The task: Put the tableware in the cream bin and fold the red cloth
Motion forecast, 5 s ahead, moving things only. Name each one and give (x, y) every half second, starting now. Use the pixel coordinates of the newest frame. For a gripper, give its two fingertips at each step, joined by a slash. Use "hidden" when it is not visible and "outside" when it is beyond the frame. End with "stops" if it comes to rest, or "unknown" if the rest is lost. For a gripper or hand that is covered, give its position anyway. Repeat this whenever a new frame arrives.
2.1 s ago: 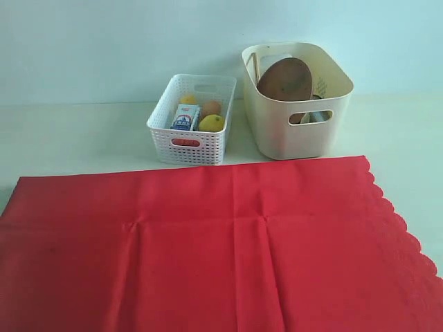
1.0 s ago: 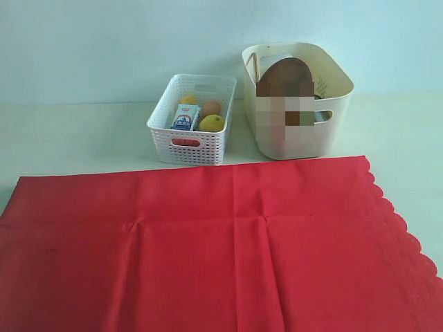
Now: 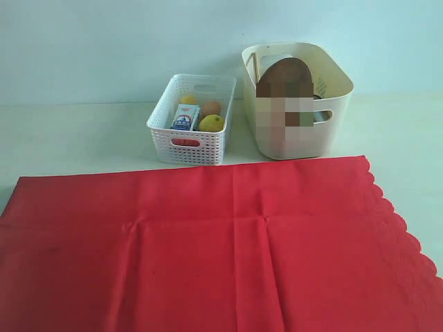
red cloth: (211, 249) (211, 249) (211, 249) (211, 249) (211, 249) (211, 249) (211, 249) (207, 248) (183, 241) (175, 239) (183, 239)
robot's left gripper: outside outside outside outside/(28, 225) (8, 251)/(39, 228) (16, 274)/(43, 247) (59, 269)/(74, 254) (54, 228)/(55, 227) (27, 174)/(28, 173) (41, 166)/(42, 165) (136, 155)/(138, 154)
robot's right gripper: outside outside outside outside outside outside outside outside (380, 179)/(382, 178) (328, 221)/(328, 221) (292, 246)/(292, 246)

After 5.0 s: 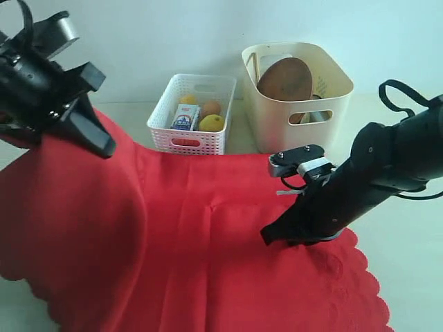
red cloth: (183, 239) (247, 249) (269, 252) (276, 253) (276, 253) (276, 253) (276, 253) (278, 247) (281, 239) (282, 246) (282, 246)
robot's left gripper: (136, 155)/(138, 154) (281, 191)/(285, 189) (346, 238)/(399, 278) (331, 202)/(388, 256) (304, 150)/(357, 210) (179, 105)/(230, 152) (80, 68)/(143, 96) (75, 66)/(138, 93) (76, 67)/(140, 93) (77, 67)/(140, 93) (84, 74)/(138, 94)
robot's right gripper: (292, 246)/(292, 246) (298, 246)/(298, 246) (426, 175)/(427, 175) (431, 172)/(431, 172) (413, 172)/(422, 168) (314, 168)/(353, 145) (269, 201)/(294, 169) (292, 173)/(293, 172) (359, 169)/(363, 169) (356, 156)/(403, 152) (309, 157)/(323, 155)

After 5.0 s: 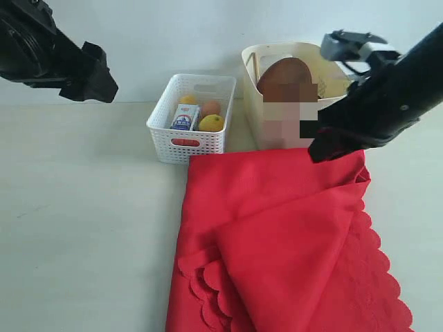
red cloth: (282, 246) (282, 246) (283, 246) (290, 246) (293, 246) (293, 246) (320, 247) (337, 248) (329, 248) (310, 250) (307, 250)
robot's left gripper: (84, 74)/(138, 94) (166, 149)/(166, 149) (213, 188)/(213, 188) (225, 228)/(225, 228) (229, 239)/(229, 239) (242, 264)/(243, 264) (238, 273)/(239, 273) (236, 269)/(237, 270) (279, 268)/(280, 269) (263, 283)/(264, 283) (266, 280)/(266, 280)
robot's right gripper: (309, 157)/(323, 155) (254, 189)/(261, 187) (277, 218)/(279, 217) (350, 260)/(351, 259) (388, 260)/(389, 259) (296, 265)/(297, 264) (343, 278)/(344, 277) (365, 283)/(366, 283) (306, 281)/(307, 280) (321, 278)/(322, 278) (440, 284)/outside

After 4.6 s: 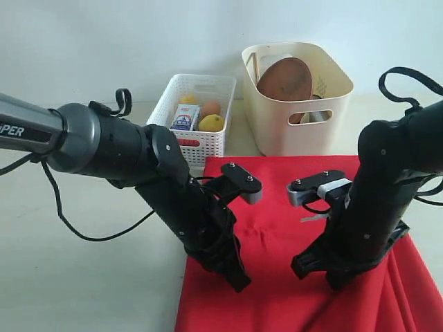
red cloth: (307, 250) (307, 250) (307, 250) (335, 249) (363, 247) (362, 245) (358, 247) (358, 247) (363, 246) (384, 243) (393, 243)
robot's left gripper: (264, 284)/(264, 284) (266, 272)/(266, 272) (208, 132)/(208, 133) outside outside outside outside outside outside stops
robot's right gripper: (333, 285)/(334, 284) (426, 265)/outside (372, 252)/(423, 258) (412, 262)/(414, 262) outside outside outside (383, 218)/(384, 218) (399, 252)/(399, 252) outside outside

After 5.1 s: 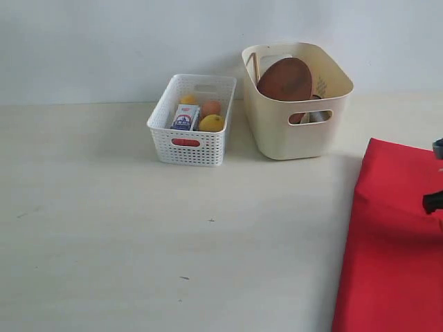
red cloth: (395, 243) (395, 237) (396, 231) (393, 188) (391, 152) stops
robot's right gripper: outside outside outside outside (409, 143)/(409, 143) (425, 136)/(426, 136) outside outside outside outside outside

